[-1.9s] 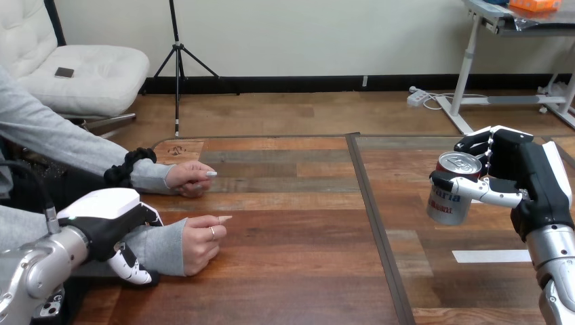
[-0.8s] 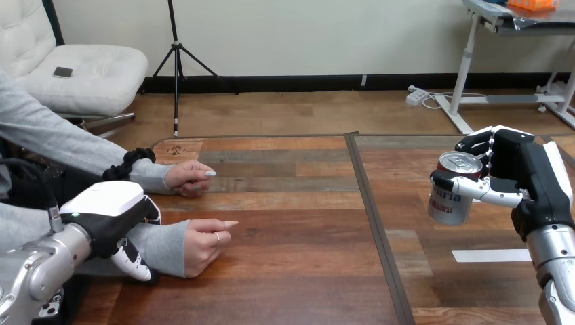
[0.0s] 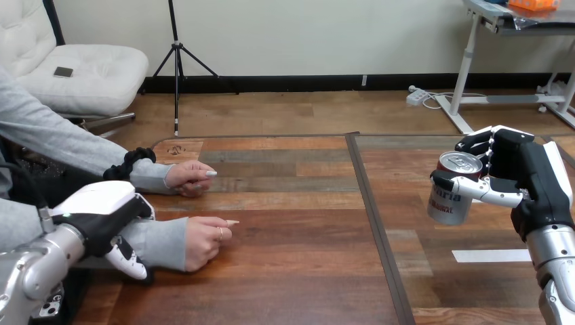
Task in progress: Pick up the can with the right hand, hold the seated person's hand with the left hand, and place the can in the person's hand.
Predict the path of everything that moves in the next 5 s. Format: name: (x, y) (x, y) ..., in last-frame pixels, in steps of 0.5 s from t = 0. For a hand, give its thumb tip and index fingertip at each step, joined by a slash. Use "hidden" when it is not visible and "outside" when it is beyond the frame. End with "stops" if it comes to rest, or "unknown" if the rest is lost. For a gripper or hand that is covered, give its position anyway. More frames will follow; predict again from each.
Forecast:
left robot hand: (148, 277)/(153, 227) (146, 275)/(149, 226) (146, 273)/(150, 225) (146, 269)/(148, 221) (146, 265)/(146, 215) (146, 261)/(145, 209) (147, 258)/(147, 206) (149, 257)/(148, 204) (154, 250)/(152, 197) (160, 239)/(156, 186) (165, 232)/(159, 179)
human hand (nearer, with ring) on the left: (238, 222)/(230, 238) (236, 222)/(228, 239) (237, 226)/(230, 242) (233, 228)/(227, 244) (227, 228)/(225, 244) (226, 222)/(234, 240) (235, 212)/(258, 232) (241, 208)/(268, 236) (245, 200)/(276, 231) (250, 188)/(281, 220) (254, 181)/(286, 214)

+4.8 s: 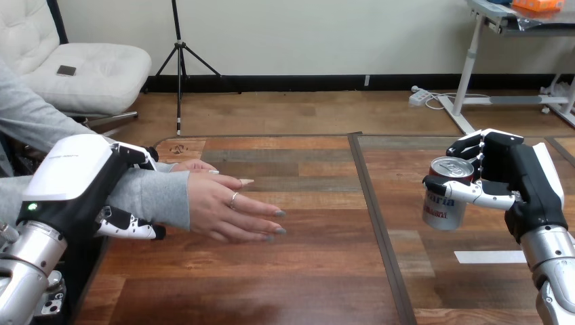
red and white drink can: (447, 193) (446, 193) (445, 192) (444, 191) (443, 192) (439, 194) (431, 195) (424, 198) (416, 199) (410, 200) (406, 201)
left robot hand: (164, 233)/(158, 180) (166, 232)/(161, 178) (169, 231)/(163, 177) (172, 231)/(165, 177) (177, 231)/(170, 177) (183, 230)/(174, 178) (191, 229)/(180, 178) (196, 229)/(185, 179) (201, 229)/(190, 180) (206, 229)/(194, 181) (210, 229)/(198, 181)
right robot hand: (424, 181)/(447, 152) (424, 181)/(447, 152) (423, 181)/(446, 152) (421, 181)/(445, 152) (420, 183)/(444, 153) (417, 184)/(439, 154) (410, 185)/(432, 157) (402, 188)/(424, 158) (395, 190)/(415, 159) (389, 191)/(409, 160) (385, 192)/(404, 161)
human hand (nearer, with ring) on the left: (252, 181)/(285, 214) (256, 181)/(288, 215) (259, 180)/(291, 216) (261, 180)/(293, 216) (265, 180)/(298, 219) (270, 179)/(301, 214) (276, 178)/(308, 214) (280, 177)/(314, 213) (284, 176)/(319, 213) (287, 177)/(323, 213) (292, 176)/(327, 212)

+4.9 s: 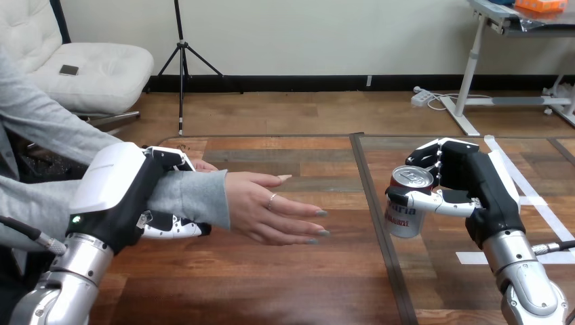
red and white drink can: (408, 201) (399, 202) (391, 203) (374, 197) (357, 191) (342, 187) (332, 187) (321, 187) (311, 182) (306, 179) (303, 178)
left robot hand: (209, 229)/(198, 181) (213, 228)/(201, 180) (217, 226)/(204, 179) (218, 228)/(205, 179) (219, 229)/(207, 180) (221, 230)/(208, 181) (223, 231)/(211, 182) (225, 233)/(213, 182) (228, 227)/(216, 178) stops
right robot hand: (386, 191)/(406, 161) (377, 194)/(397, 162) (368, 198)/(388, 163) (351, 193)/(370, 158) (335, 188)/(352, 152) (320, 185)/(336, 149) (309, 185)/(325, 147) (298, 186)/(314, 146) (288, 181)/(303, 141) (283, 179)/(297, 139) (281, 179)/(294, 138)
human hand (nearer, with ring) on the left: (291, 176)/(326, 213) (295, 174)/(329, 211) (298, 172)/(332, 209) (298, 173)/(334, 212) (298, 173)/(337, 215) (298, 174)/(338, 218) (298, 174)/(338, 221) (298, 175)/(339, 224) (296, 177)/(336, 207) (293, 177)/(334, 198) (291, 176)/(332, 195)

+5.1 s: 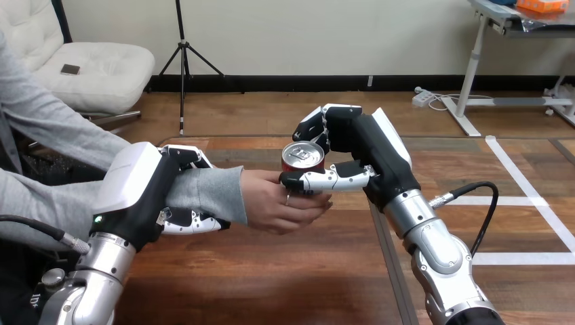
left robot hand: (229, 224)/(217, 176) (230, 224)/(217, 175) (230, 224)/(217, 175) (230, 224)/(217, 175) (230, 224)/(217, 175) (230, 224)/(217, 175) (230, 224)/(217, 175) (230, 224)/(217, 176) (229, 229)/(221, 175) (236, 221)/(219, 160) (245, 211)/(215, 140)
right robot hand: (280, 179)/(294, 137) (280, 179)/(294, 137) (281, 177)/(293, 137) (281, 175)/(291, 136) (281, 173)/(289, 135) (289, 150)/(285, 126) (297, 128)/(284, 121) (316, 117)/(282, 120) (321, 113)/(278, 118) (327, 115)/(283, 116) (333, 117)/(291, 113)
human hand (nearer, with ring) on the left: (291, 176)/(332, 195) (291, 176)/(332, 195) (291, 176)/(331, 194) (291, 175)/(330, 193) (290, 175)/(330, 192) (290, 175)/(330, 191) (289, 174)/(330, 190) (289, 175)/(330, 192) (288, 179)/(328, 196) (286, 176)/(326, 191) (284, 171)/(325, 184)

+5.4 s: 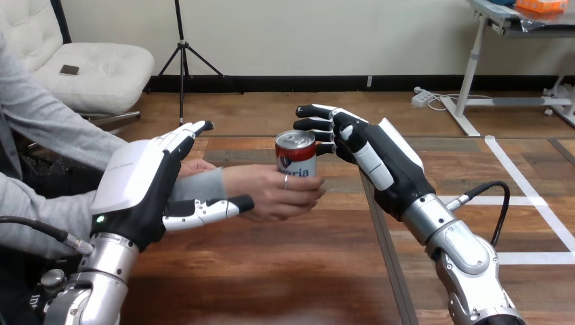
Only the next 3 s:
red and white drink can: (296, 167) (288, 178) (277, 192) (260, 205) (236, 213) (217, 216) (211, 216)
left robot hand: (252, 202)/(212, 125) (253, 193)/(215, 121) (250, 184)/(218, 115) (234, 172)/(217, 107) (206, 170)/(206, 111) (183, 187)/(196, 132) (173, 201)/(192, 146)
right robot hand: (339, 119)/(296, 111) (348, 124)/(299, 110) (366, 130)/(306, 105) (391, 134)/(322, 98) (422, 142)/(346, 98) (447, 156)/(366, 107) (459, 165)/(376, 115)
human hand (nearer, with ring) on the left: (283, 168)/(324, 179) (275, 178)/(314, 192) (264, 191)/(300, 207) (247, 201)/(282, 218) (224, 210)/(258, 225) (206, 215)/(241, 227) (200, 218)/(236, 224)

